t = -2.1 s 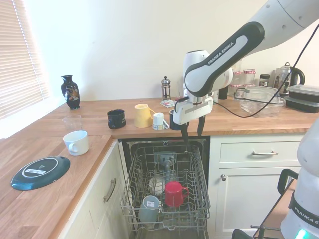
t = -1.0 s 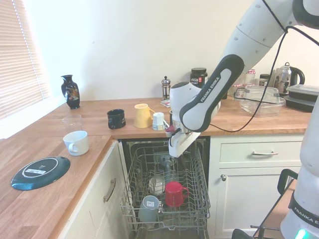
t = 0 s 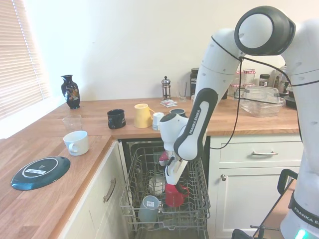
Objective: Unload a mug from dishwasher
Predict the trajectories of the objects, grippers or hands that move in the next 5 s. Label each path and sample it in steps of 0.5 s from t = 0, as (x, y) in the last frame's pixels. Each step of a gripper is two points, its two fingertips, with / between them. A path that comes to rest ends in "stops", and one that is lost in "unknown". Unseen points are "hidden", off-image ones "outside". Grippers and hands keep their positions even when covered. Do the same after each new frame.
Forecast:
red mug: (175, 194) (175, 194) (176, 194) (176, 194) (176, 194) (175, 194) (174, 193) (173, 190) (171, 188) (176, 176) (184, 159)
robot gripper: (184, 193)/(189, 183) (180, 196)/(186, 185) (177, 197)/(183, 186) (177, 198)/(183, 187) (179, 200)/(185, 189) (180, 201)/(184, 192) (180, 199)/(183, 193) (180, 195)/(182, 191) (180, 191)/(181, 189) (185, 180)/(186, 178) (193, 164)/(195, 161)

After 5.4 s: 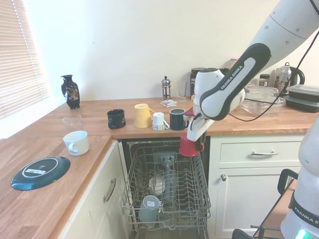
red mug: (190, 145) (198, 136) (207, 127) (211, 122) (216, 117) (217, 116) (216, 115) (218, 115) stops
robot gripper: (200, 151)/(201, 148) (207, 142)/(209, 140) (215, 134)/(217, 132) (219, 128)/(221, 126) (224, 124)/(226, 122) (224, 123)/(226, 121) (224, 122)/(226, 120) (225, 121)/(227, 120) (227, 123)/(231, 120) (228, 124)/(234, 120) (234, 122)/(242, 117)

